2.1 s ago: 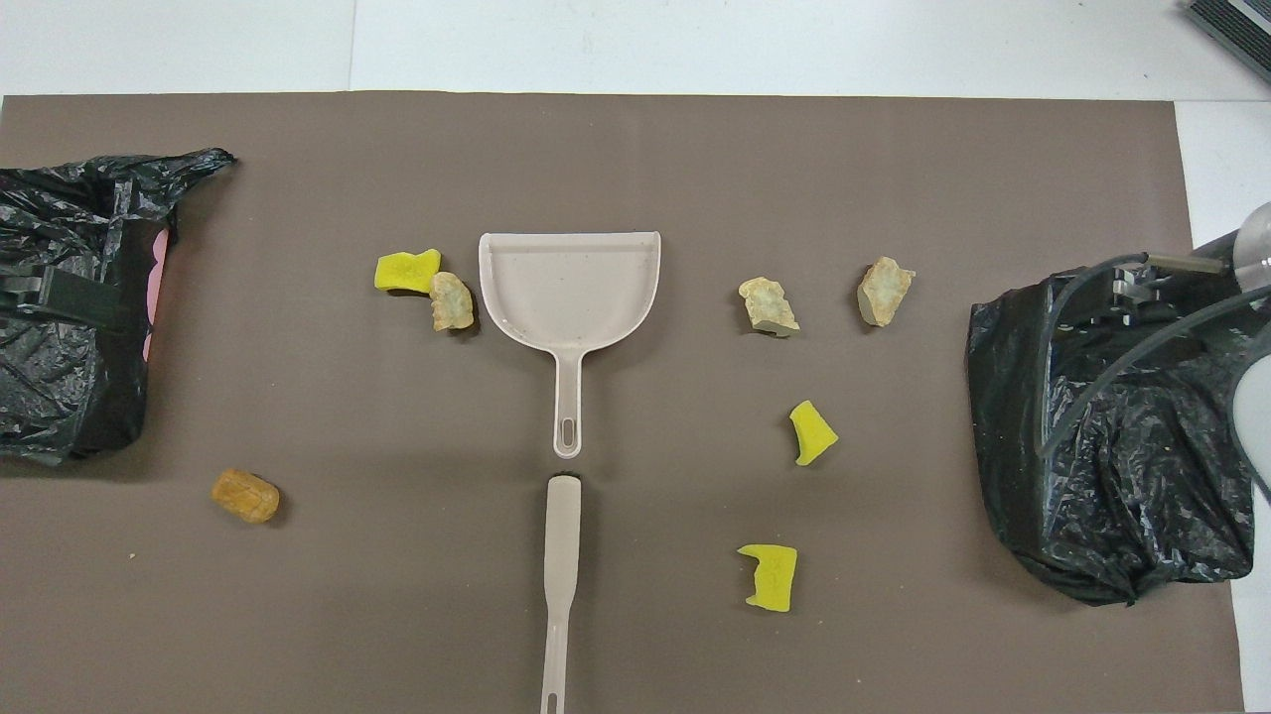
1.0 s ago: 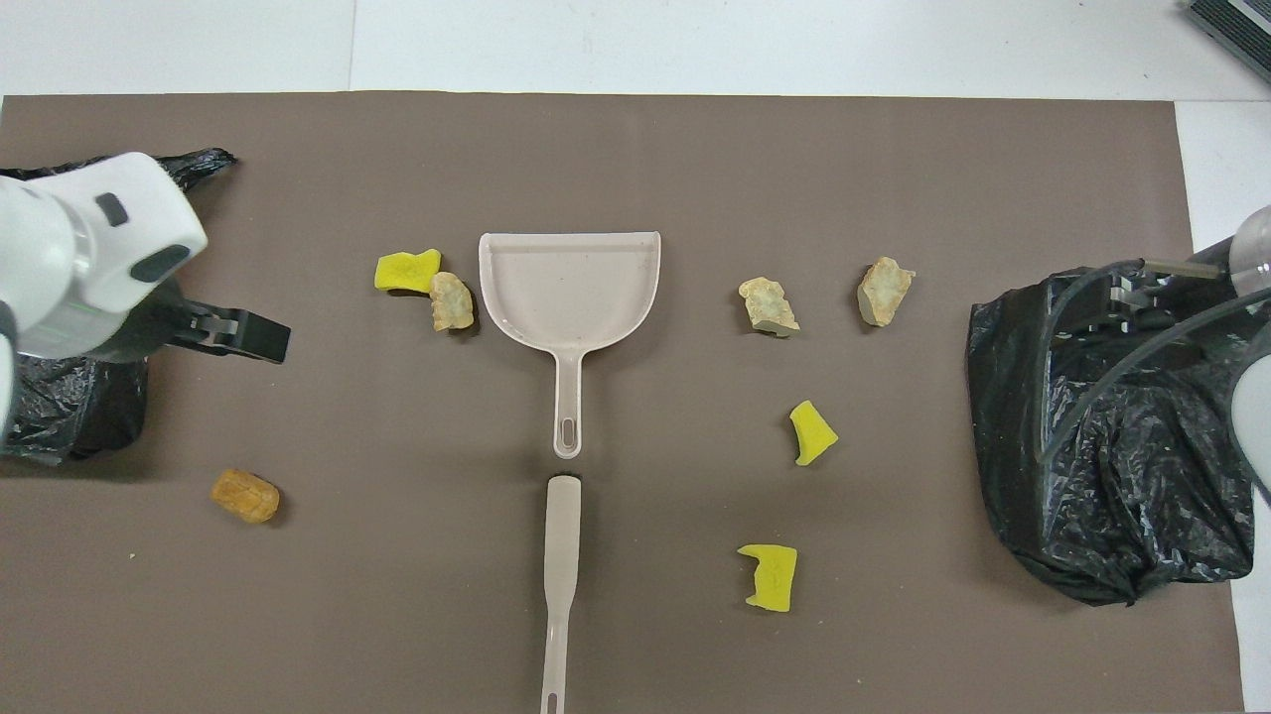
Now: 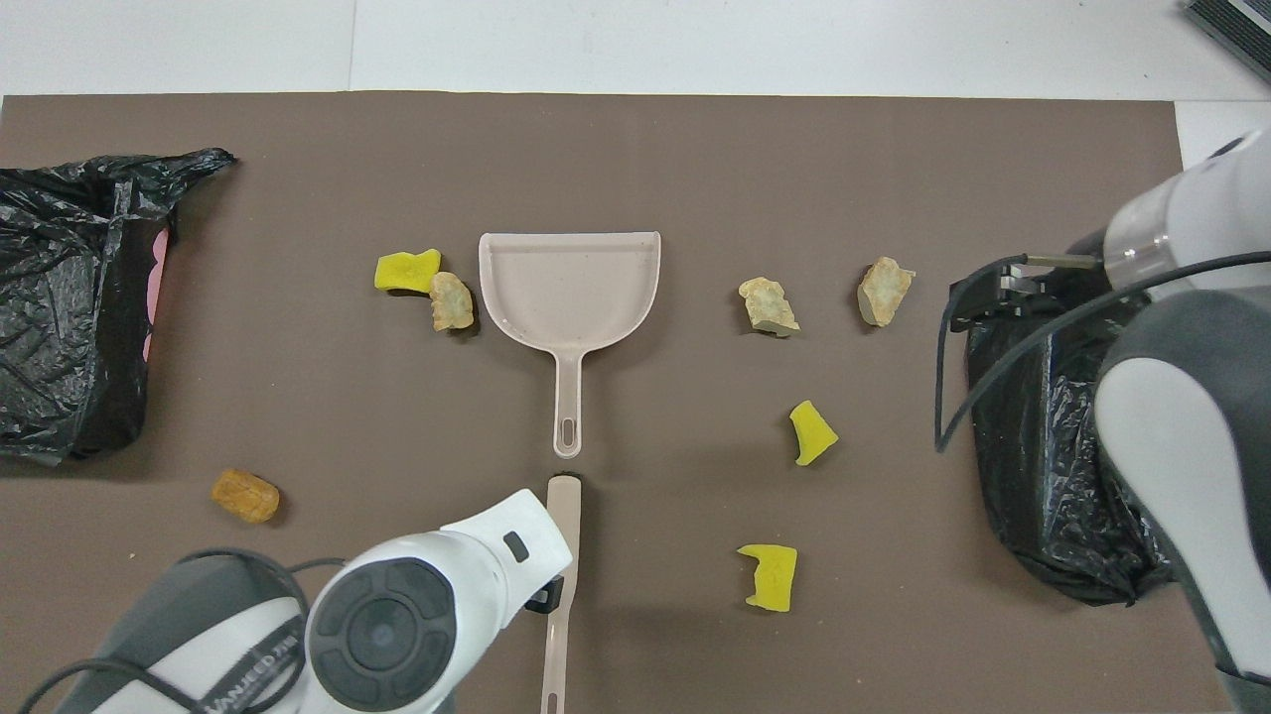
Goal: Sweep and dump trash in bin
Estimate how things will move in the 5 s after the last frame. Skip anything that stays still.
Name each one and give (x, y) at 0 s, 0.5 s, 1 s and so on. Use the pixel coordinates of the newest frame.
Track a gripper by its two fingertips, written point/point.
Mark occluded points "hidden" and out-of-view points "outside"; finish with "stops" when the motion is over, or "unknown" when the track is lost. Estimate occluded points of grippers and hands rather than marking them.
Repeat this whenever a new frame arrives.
pale pink dustpan: (570, 313) (570, 313) (570, 313) (570, 313) (570, 313) (570, 313) (570, 313) (565, 302) (594, 266) (607, 331) (639, 343)
beige hand brush: (560, 591) (560, 591) (560, 591) (556, 589) (542, 583) (521, 576) (513, 572) (471, 548) (392, 504) (306, 475) (219, 536)
robot's left gripper: (531, 576)/(444, 560) (583, 643)/(507, 629) (585, 649)/(519, 636) (564, 641)/(540, 639) (554, 641)/(533, 639) (530, 615)/(510, 615) (527, 616)/(506, 615) (481, 598)/(461, 595) (397, 548)/(376, 546) (320, 517)/(298, 520) (249, 579)/(224, 589)
robot's right gripper: (1050, 329)/(952, 319) (832, 316)/(746, 309) (698, 320)/(617, 315) (630, 345)/(552, 345) (596, 361)/(523, 365) (588, 378)/(516, 384) (586, 382)/(534, 386) (582, 386)/(557, 390) (644, 344)/(619, 352) (695, 354)/(680, 376) (731, 328)/(729, 354)

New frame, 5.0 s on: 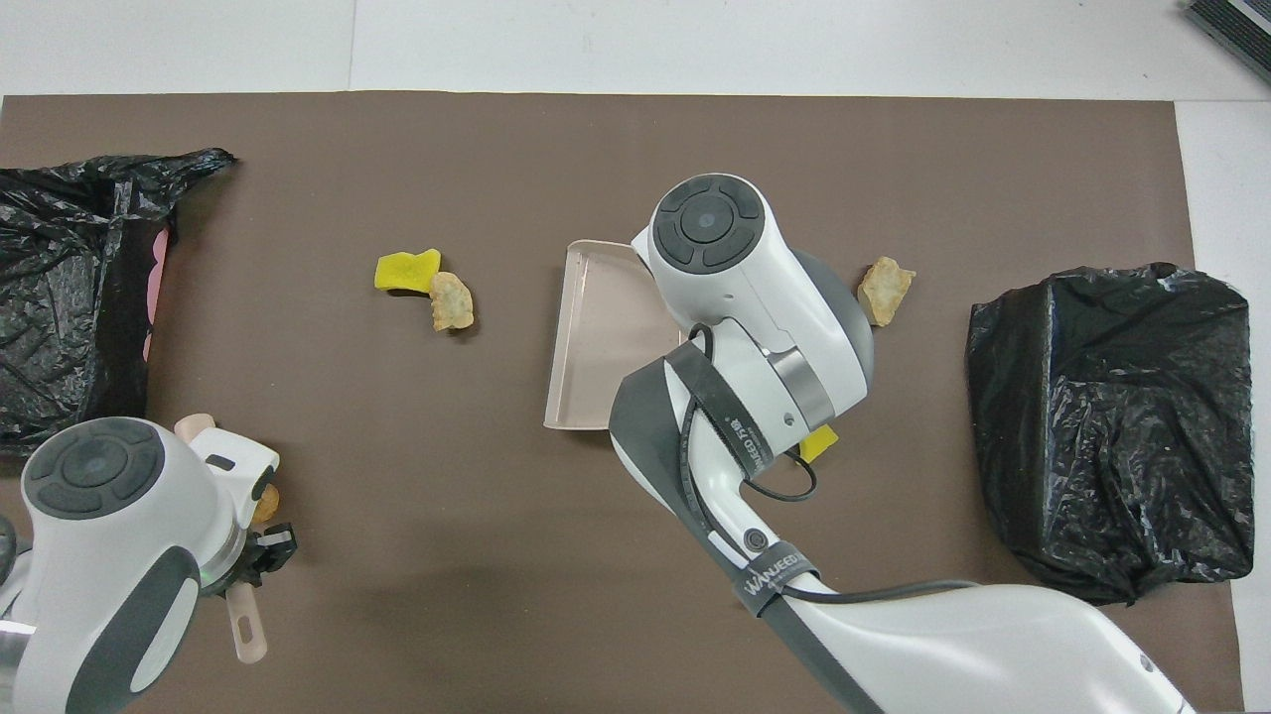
pale pink dustpan: (638, 343) (653, 340) (646, 334) (627, 337) (604, 340) (596, 346) stops
beige hand brush: (220, 534) (210, 558) (257, 473) (272, 402) (281, 388) (325, 371) (365, 374) (477, 413) (477, 404) (383, 343) (466, 383)
yellow sponge scrap: (407, 270) (407, 270) (407, 270) (407, 270) (407, 270) (410, 269) (437, 262) (483, 268) (485, 268) (485, 268) (542, 284)
small striped croissant: (451, 301) (451, 301) (451, 301) (451, 301) (451, 301) (451, 301) (461, 300) (528, 306) (582, 319) stops
orange-brown nugget: (246, 496) (240, 509) (297, 431) (384, 384) (410, 377) (405, 379) (412, 382) (501, 419) stops
robot's left gripper: (253, 572)/(228, 582) (238, 601)/(215, 612) (298, 507)/(276, 517) (296, 445)/(273, 453) (300, 433)/(278, 435) (323, 413)/(302, 412) (367, 419)/(348, 415) (496, 469)/(476, 464) (470, 444)/(449, 440) (356, 378)/(335, 375) (469, 430)/(450, 425)
robot's right gripper: (730, 331)/(727, 356) (739, 316)/(740, 342) (731, 310)/(731, 336) (711, 315)/(711, 340) (692, 317)/(692, 342) (684, 325)/(684, 350) stops

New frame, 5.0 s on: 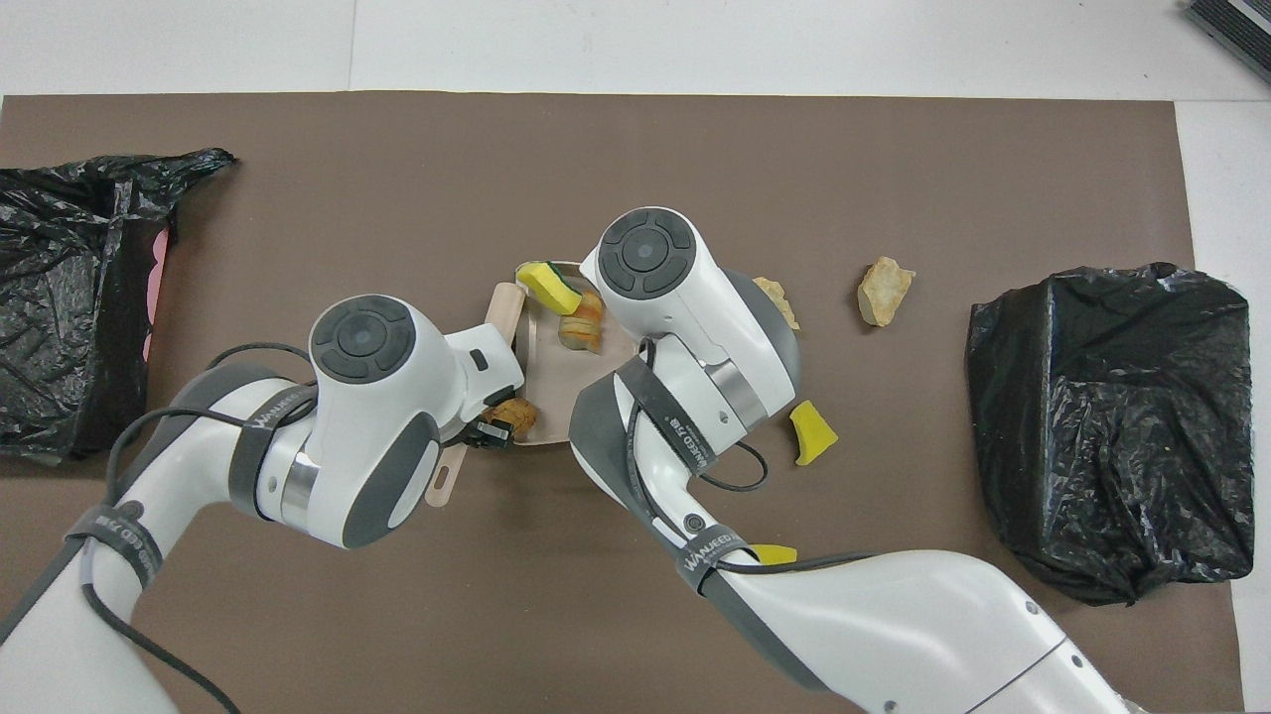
pale pink dustpan: (596, 353) (596, 353) (596, 353) (596, 353) (596, 352) (611, 328) (707, 301) (869, 289) (1059, 347) (1186, 417) (1204, 447)
beige hand brush: (477, 389) (483, 405) (423, 412) (488, 466) (511, 457) (493, 478) (523, 525) (551, 566) (544, 555) stops
yellow sponge scrap: (548, 286) (544, 284) (542, 288) (542, 288) (543, 286) (564, 258) (663, 228) (820, 212) (1010, 265) (1136, 335) (1132, 371)
small striped croissant: (582, 319) (582, 319) (582, 319) (582, 319) (582, 317) (601, 293) (698, 269) (854, 259) (1045, 317) (1173, 384) (1176, 409)
orange-brown nugget: (508, 418) (512, 420) (508, 420) (541, 409) (581, 394) (597, 372) (696, 351) (859, 347) (1051, 411) (1182, 479) (1183, 502)
robot's left gripper: (476, 436)/(457, 431) (488, 448)/(467, 445) (450, 446)/(430, 456) (548, 500)/(530, 509) (543, 494)/(524, 501) (498, 512)/(478, 514) (565, 590)/(544, 592) (579, 613)/(559, 617) (564, 537)/(500, 560) (452, 443)/(369, 457) (282, 398)/(193, 391)
robot's right gripper: (681, 331)/(682, 355) (681, 331)/(681, 355) (680, 331)/(680, 355) (680, 331)/(681, 355) (680, 331)/(681, 355) (696, 316)/(695, 340) (785, 275)/(783, 301) (990, 277)/(990, 306) (1214, 354)/(1215, 385) outside outside

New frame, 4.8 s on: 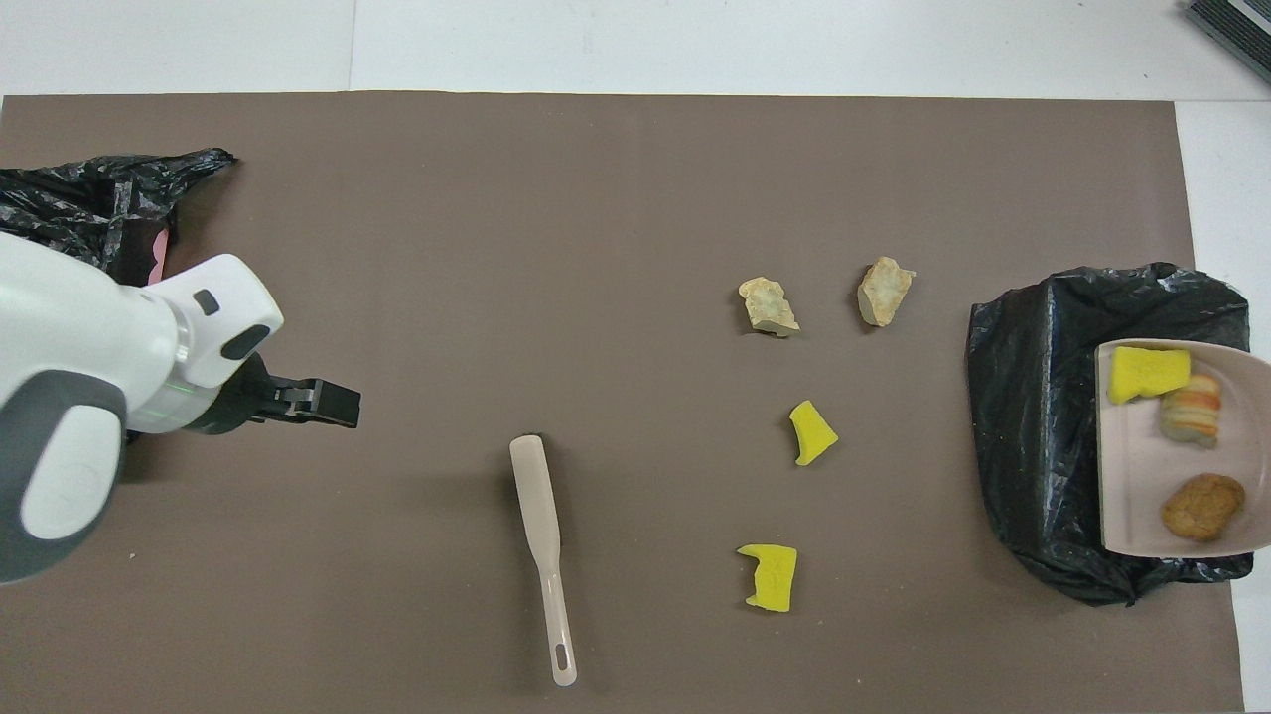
pale pink dustpan: (1205, 448) (1202, 445) (1223, 453) (1245, 445) (1250, 422) (1237, 388) (1162, 319) (1012, 227) (849, 166) (727, 191) (610, 217)
yellow sponge scrap: (1148, 371) (1103, 372) (1087, 374) (1086, 375) (1086, 375) (1086, 375) (1086, 375) hidden hidden hidden (1086, 375)
small striped croissant: (1192, 411) (1150, 406) (1123, 412) (1121, 418) (1124, 418) (1124, 418) (1124, 418) hidden hidden hidden (1124, 418)
orange-brown nugget: (1204, 506) (1147, 495) (1097, 484) (1080, 480) stops
robot's left gripper: (344, 412)/(259, 408) (226, 394)/(129, 386) (212, 391)/(115, 385) stops
robot's right gripper: outside outside outside outside outside outside outside (1120, 311)/(1094, 336) (910, 247)/(881, 261) (730, 262)/(702, 264) (612, 300)/(586, 297)

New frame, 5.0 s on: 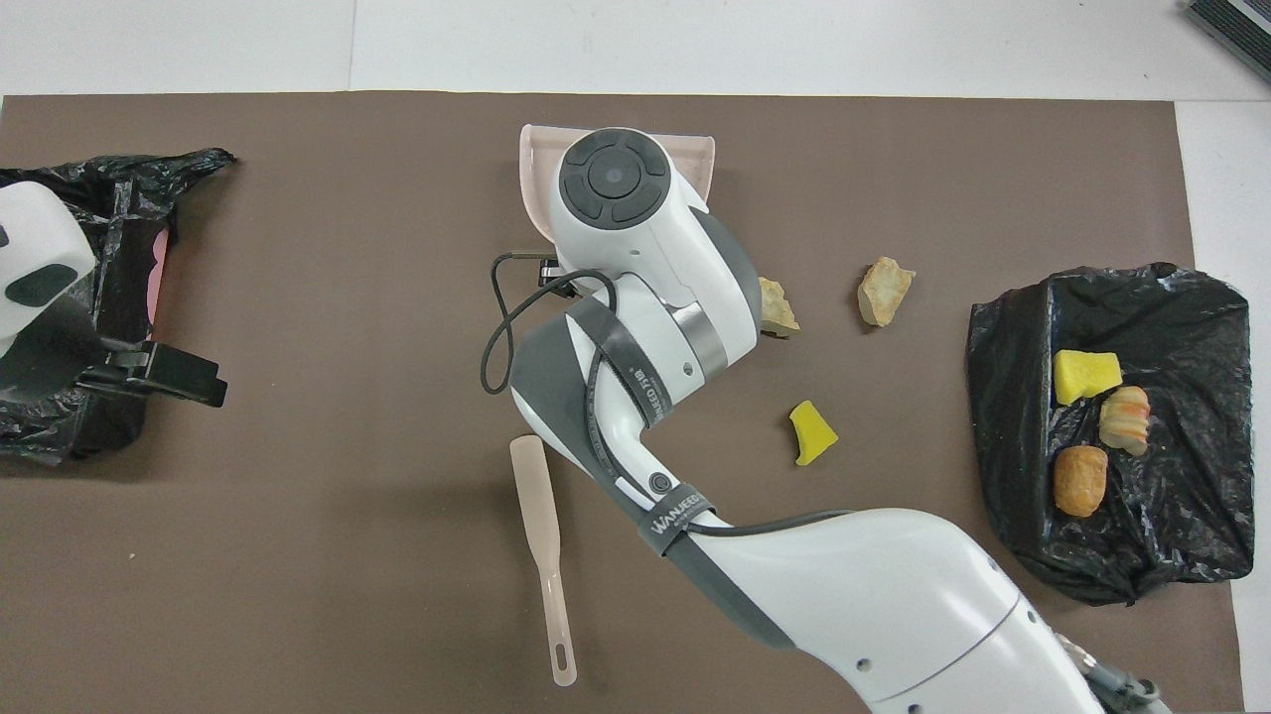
pale pink dustpan: (614, 214) (561, 252) (544, 269) stops
robot's left gripper: (212, 391)/(115, 385) (212, 391)/(115, 385) (212, 391)/(115, 385) (216, 385)/(118, 379) (311, 354)/(220, 346) (354, 354)/(272, 347) (395, 325)/(319, 318) (432, 306)/(357, 302) (496, 312)/(421, 310) (558, 329)/(486, 325) (562, 353)/(498, 350)
robot's right gripper: (618, 297)/(591, 295) (567, 331)/(542, 330) (554, 344)/(529, 343) (553, 343)/(528, 342) (547, 329)/(512, 328) (559, 371)/(516, 371) (580, 521)/(534, 527) (578, 606)/(535, 614) (574, 614)/(533, 623) (565, 616)/(544, 621) (572, 623)/(550, 627)

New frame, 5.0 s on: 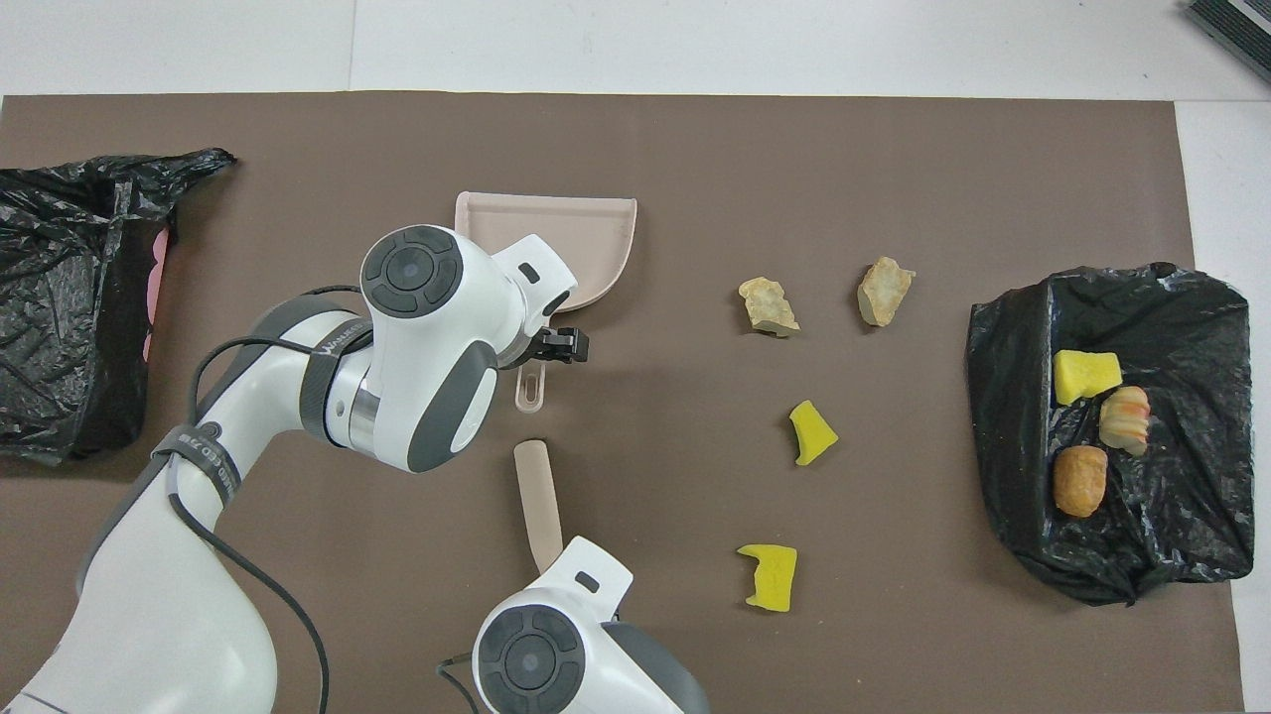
pale pink dustpan: (544, 274) (537, 271) (511, 248) (470, 250) (441, 258) (426, 313) (466, 350) (505, 382) (526, 397) (536, 402) (546, 410)
beige hand brush: (548, 559) (612, 568) (706, 560) (794, 572) (844, 522) (794, 483) (726, 484) (706, 515) (771, 600) (761, 634) (709, 556)
yellow sponge wedge: (812, 432) (812, 432) (812, 432) (812, 432) (812, 432) (772, 408) (705, 398) (659, 393) stops
yellow hooked sponge scrap: (770, 575) (770, 575) (770, 575) (770, 575) (770, 575) (770, 575) hidden hidden hidden (762, 567) (694, 501)
robot's left gripper: (564, 351)/(498, 347) (540, 355)/(516, 355) (496, 336)/(472, 334) (415, 341)/(393, 332) (347, 335)/(331, 318) (300, 344)/(297, 321) (362, 385)/(361, 360) (392, 415)/(389, 390) (407, 428)/(403, 403) (420, 434)/(416, 410) (428, 435)/(424, 410)
robot's right gripper: (571, 621)/(549, 625) (626, 644)/(602, 644) (711, 642)/(687, 638) (782, 639)/(759, 629) (829, 587)/(808, 576) (790, 544)/(769, 537) (682, 518)/(660, 513) (700, 583)/(677, 575) (766, 671)/(745, 655) outside/(717, 708) (696, 633)/(676, 622)

